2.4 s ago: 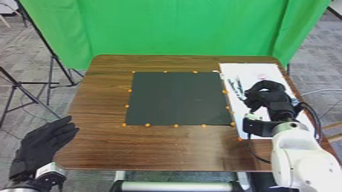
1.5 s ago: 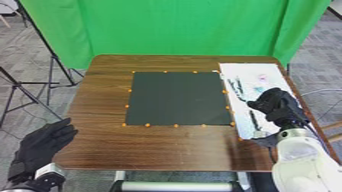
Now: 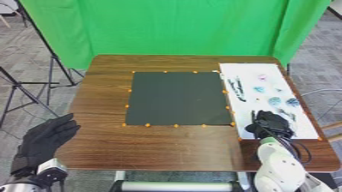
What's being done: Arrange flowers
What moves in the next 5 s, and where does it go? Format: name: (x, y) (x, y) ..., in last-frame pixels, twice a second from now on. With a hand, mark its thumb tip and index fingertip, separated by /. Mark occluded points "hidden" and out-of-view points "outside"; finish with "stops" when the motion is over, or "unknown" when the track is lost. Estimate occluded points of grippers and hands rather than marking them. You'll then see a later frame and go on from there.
single green leafy stem: (255, 121) (255, 121) (254, 120) (256, 118) (255, 117) (256, 119) (253, 114) (237, 100) (203, 104) (169, 108) (148, 111)
left hand: (75, 123)/(72, 115) (75, 123)/(72, 115) (75, 123)/(73, 115) (76, 123)/(74, 115) (76, 123)/(74, 115) (77, 125)/(74, 117) (75, 127)/(72, 119) (71, 126)/(68, 119) (71, 123)/(68, 115) (71, 119)/(69, 111) (73, 115)/(70, 107)
right hand: (246, 129)/(258, 117) (251, 130)/(260, 119) (254, 130)/(261, 119) (251, 129)/(260, 119) (250, 129)/(258, 118) (249, 129)/(256, 118) (246, 125)/(252, 113) (229, 110)/(235, 100) (198, 114)/(201, 102) (167, 117)/(167, 105) (148, 119)/(147, 107)

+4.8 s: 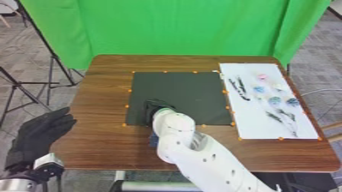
left hand: (72, 117)/(69, 108) (74, 114)/(71, 105) (76, 111)/(74, 103) (79, 109)/(76, 101) (81, 108)/(79, 100) (78, 112)/(75, 104) (74, 118)/(71, 110) (71, 123)/(68, 115) (74, 123)/(71, 115) (77, 123)/(75, 115) (80, 123)/(78, 115)
right hand: (148, 118)/(146, 107) (147, 119)/(148, 107) (146, 119)/(149, 107) (146, 118)/(149, 106) (146, 118)/(149, 105) (159, 106)/(164, 95) (175, 93)/(184, 83) (195, 84)/(206, 75) (229, 95)/(242, 87) (263, 105)/(278, 99) (282, 118)/(297, 111)

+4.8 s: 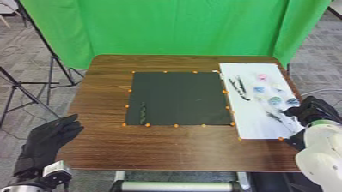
left hand: (79, 123)/(77, 115) (81, 123)/(79, 115) (82, 123)/(81, 115) (84, 123)/(83, 115) stops
right hand: (284, 112)/(300, 106) (278, 127)/(293, 119) (285, 124)/(300, 117) (291, 126)/(305, 118) (283, 128)/(297, 122) (284, 129)/(295, 123) (287, 130)/(296, 123) (286, 129)/(297, 122) (286, 122)/(297, 117) (282, 123)/(293, 117) (278, 123)/(289, 116)

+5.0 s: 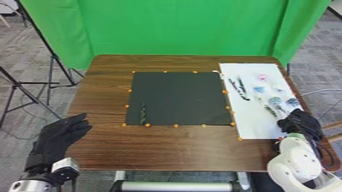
branched light green sprig: (280, 115) (287, 117) (260, 101) (232, 88) (177, 103) (174, 109) (172, 109) (170, 109) stops
right hand: (278, 123)/(289, 116) (280, 125)/(290, 118) (255, 110)/(264, 102) (229, 97)/(237, 88) (176, 109)/(180, 97) (177, 118)/(177, 105) (174, 117)/(175, 105) (173, 118)/(174, 105) (168, 117)/(173, 104) (164, 113)/(173, 100) (180, 102)/(190, 90)

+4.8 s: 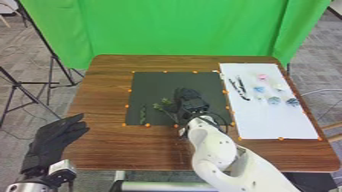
forked dark green sprig: (239, 89) hidden (239, 89) (239, 89) (239, 89) (240, 89) (240, 89) (239, 90) (232, 87) (225, 87) (217, 94)
left hand: (85, 124)/(83, 115) (88, 123)/(86, 114) (90, 121)/(87, 113) (92, 119)/(89, 111) (92, 118)/(89, 110) (92, 118)/(89, 109) (91, 117)/(88, 108) (91, 118)/(88, 110) (90, 121)/(88, 112) (90, 123)/(87, 114) (89, 124)/(87, 115)
right hand: (165, 108)/(175, 95) (202, 91)/(212, 83) (223, 87)/(234, 78) (231, 88)/(242, 80) (233, 90)/(242, 82) (233, 92)/(241, 83) (234, 93)/(240, 84) (231, 96)/(237, 87) (225, 93)/(232, 83) (217, 94)/(225, 82) (210, 102)/(217, 89)

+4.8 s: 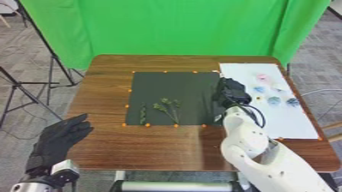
forked dark green sprig: (221, 90) (212, 99) (203, 109) (200, 110) (196, 109) (191, 109) (191, 108) (190, 109) (189, 109) (191, 109) (195, 109)
right hand: (213, 98)/(220, 85) (206, 108)/(213, 95) (200, 117)/(207, 105) (197, 121)/(205, 107) (192, 121)/(203, 107) (189, 119)/(201, 106) (189, 116)/(201, 104) (185, 118)/(196, 105) (180, 120)/(190, 107) (179, 119)/(190, 106) (181, 116)/(192, 105)

